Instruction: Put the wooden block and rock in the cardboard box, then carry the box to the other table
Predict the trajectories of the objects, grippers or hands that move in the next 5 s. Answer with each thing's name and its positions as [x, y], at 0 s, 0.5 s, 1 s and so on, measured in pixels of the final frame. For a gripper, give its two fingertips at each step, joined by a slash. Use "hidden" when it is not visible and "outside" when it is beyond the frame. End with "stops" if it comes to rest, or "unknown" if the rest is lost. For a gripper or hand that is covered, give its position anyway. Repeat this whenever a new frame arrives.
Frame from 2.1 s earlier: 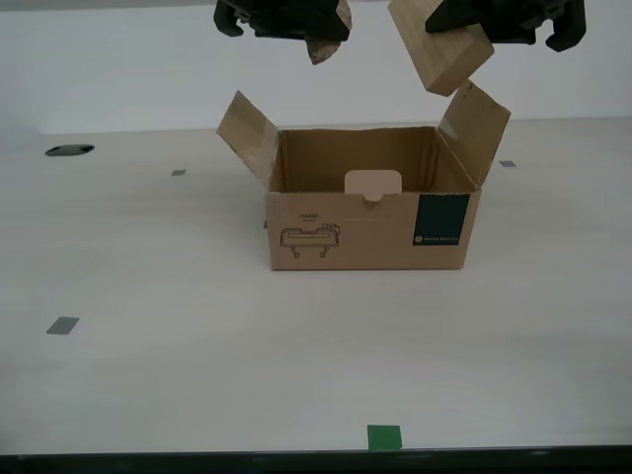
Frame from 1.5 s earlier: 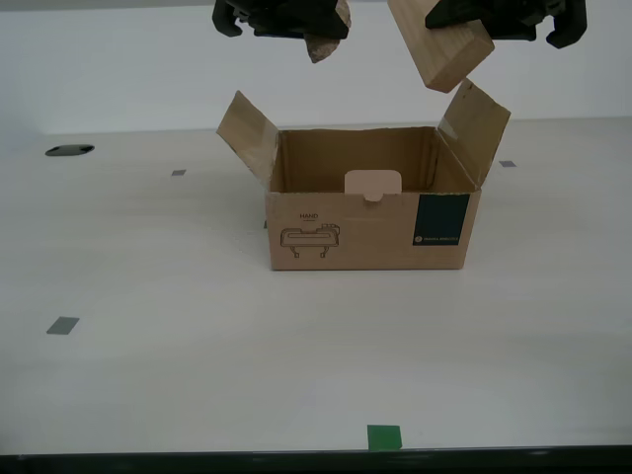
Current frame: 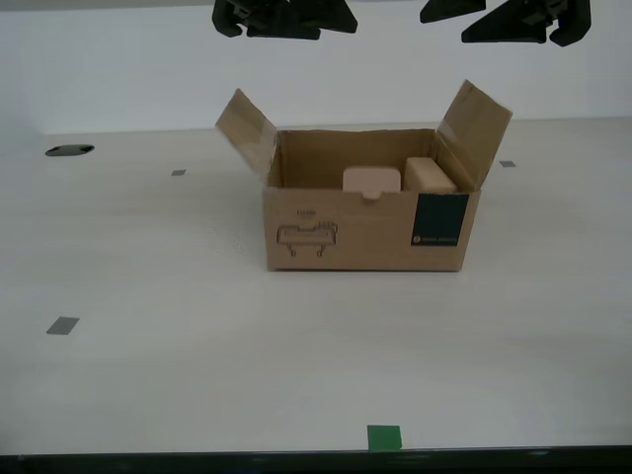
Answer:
left gripper: [319, 36]/[357, 29] [312, 43]/[363, 20] [294, 28]/[342, 4] outside outside outside outside [179, 62]/[242, 39] [192, 83]/[253, 58] [215, 117]/[271, 91] [237, 151]/[289, 123]
right gripper: [421, 19]/[462, 39] [416, 8]/[466, 32] outside outside outside outside outside [483, 85]/[550, 90] [472, 98]/[537, 103] [454, 120]/[516, 126] [436, 141]/[495, 149]

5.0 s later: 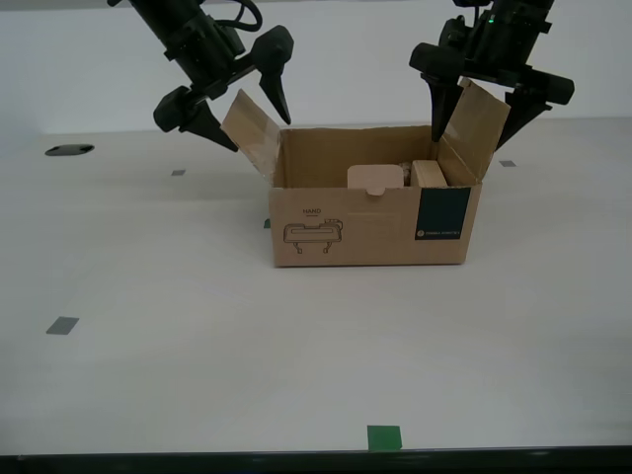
cardboard box: [370, 184] [370, 184] [370, 184] [370, 184] [370, 184] [366, 186] [366, 186] [366, 186] [366, 144] [367, 103] [370, 84]
wooden block: [428, 190] [428, 190] [428, 190] [428, 190] [428, 190] [424, 189] [424, 189] [424, 189] [427, 148] [432, 107] [445, 80]
rock: [397, 179] [397, 179] [397, 179] [397, 179] [397, 179] [393, 178] [393, 178] [393, 178] [396, 136] [398, 100] hidden
left gripper: [237, 151]/[289, 123] [240, 151]/[291, 122] [243, 150]/[292, 121] [249, 146]/[285, 125] [256, 141]/[278, 129] [261, 137]/[265, 133] [261, 137]/[265, 133] [262, 137]/[267, 133] [254, 95]/[259, 91] [245, 56]/[250, 52] [226, 47]/[231, 43]
right gripper: [436, 141]/[495, 149] [437, 142]/[492, 145] [439, 142]/[489, 141] [442, 143]/[478, 143] [445, 143]/[468, 144] [452, 144]/[458, 146] [451, 144]/[457, 146] [451, 143]/[457, 145] [458, 98]/[464, 101] [465, 51]/[471, 53] [478, 4]/[484, 4]

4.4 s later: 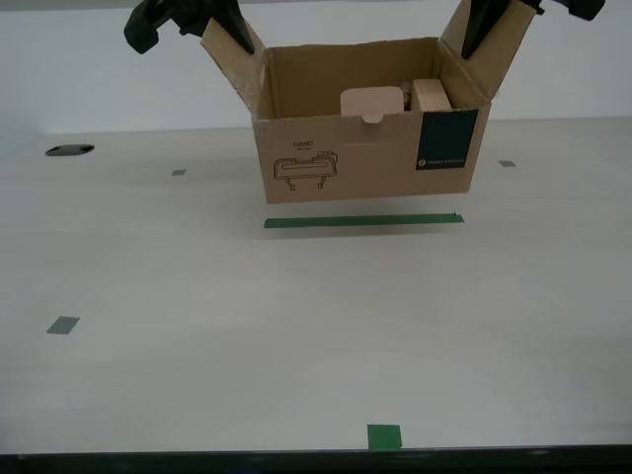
cardboard box: [366, 107] [369, 82] [379, 104] [410, 109] [423, 112] [423, 113] [420, 113] [420, 112] [418, 109] stops
wooden block: [431, 112] [443, 77] [457, 112] [494, 116] [510, 119] [509, 119] [507, 118] stops
left gripper: [248, 57]/[253, 53] [228, 48]/[233, 44] [215, 39]/[221, 36] [243, 39]/[249, 35] [254, 39]/[260, 35] [254, 39]/[260, 35] [252, 39]/[258, 36] [254, 36]/[260, 33] [254, 35]/[260, 31] [254, 33]/[260, 29] [256, 30]/[262, 26]
right gripper: [464, 58]/[470, 61] [474, 1]/[480, 2] [507, 37]/[512, 39] [547, 37]/[553, 40] [563, 38]/[569, 41] [563, 39]/[569, 41] [561, 38]/[567, 40] [563, 37]/[569, 40] [560, 35]/[566, 38] stops

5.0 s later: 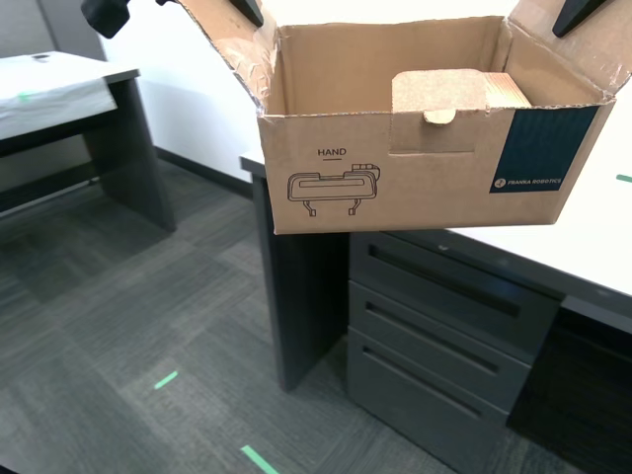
cardboard box: [417, 107] [415, 103] [415, 103] [412, 99] [411, 99] [405, 97] stops
wooden block: [504, 115] [501, 112] [501, 112] [497, 108] [497, 107] [492, 106] [488, 101] stops
left gripper: [256, 30]/[262, 26] [258, 23]/[264, 19] [258, 23]/[264, 19] [256, 23]/[262, 19] [256, 23]/[262, 19] [255, 17]/[261, 14] [258, 4]/[264, 0] [259, 4]/[265, 0] [257, 3]/[263, 0] [258, 4]/[263, 1] [256, 10]/[262, 6]
right gripper: [556, 37]/[562, 39] [555, 34]/[561, 37] [555, 34]/[561, 37] [551, 29]/[557, 32] [551, 29]/[557, 32] [547, 28]/[553, 31] [544, 25]/[550, 28] stops

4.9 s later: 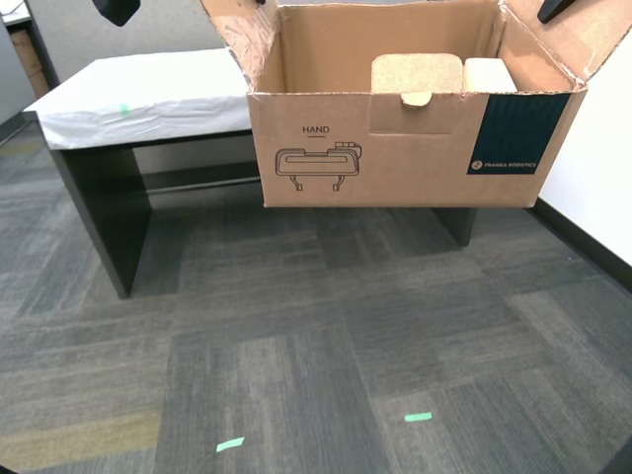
wooden block: [487, 99] [492, 104] [495, 109] [495, 111] [495, 111] [499, 111] [499, 110] [497, 109] [498, 109] [496, 106] [494, 103]
left gripper: [257, 7]/[263, 3] [256, 23]/[261, 19] [254, 33]/[260, 29] [254, 34]/[260, 30] [256, 30]/[262, 26] [266, 14]/[272, 10] [268, 10]/[274, 6] [266, 12]/[272, 8] [266, 13]/[272, 9] [264, 16]/[270, 12] [262, 17]/[268, 13]

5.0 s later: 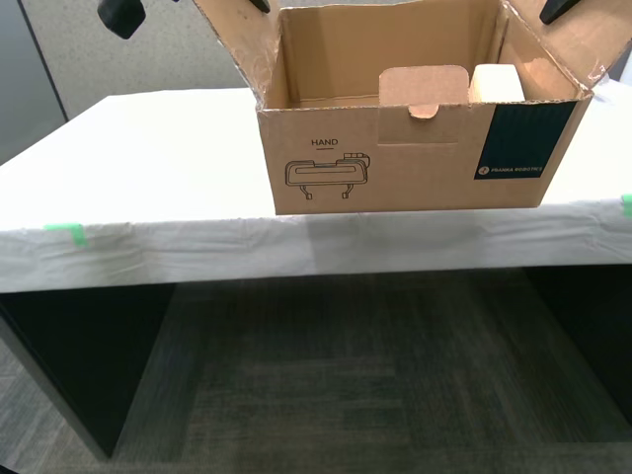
cardboard box: [409, 93] [406, 92] [405, 93] [406, 96] [384, 100] [378, 131] [368, 121] [384, 87] [393, 99] [389, 112] [386, 126]
wooden block: [494, 103] [492, 101] [491, 100] [491, 98] [461, 115] [452, 144] [436, 133] [450, 92] [454, 102] [449, 118] [444, 133]
rock: hidden hidden hidden hidden [423, 115] [418, 143] [405, 134] [419, 96] [423, 106] [419, 120] [415, 134]
left gripper: [262, 17]/[268, 13] [260, 19]/[266, 15] [258, 22]/[264, 18] [255, 29]/[261, 26] [259, 29]/[265, 25] [269, 63]/[275, 60] [265, 58]/[270, 55] [281, 31]/[286, 28] [291, 52]/[296, 49] [292, 62]/[297, 59] [293, 72]/[298, 69]
right gripper: [544, 24]/[550, 27] [542, 22]/[548, 25] [540, 20]/[546, 23] [537, 17]/[543, 20] [501, 49]/[507, 52] [484, 86]/[490, 89] [463, 77]/[468, 80] [476, 34]/[481, 37] [478, 47]/[483, 50] [474, 67]/[479, 69] [470, 87]/[475, 89]

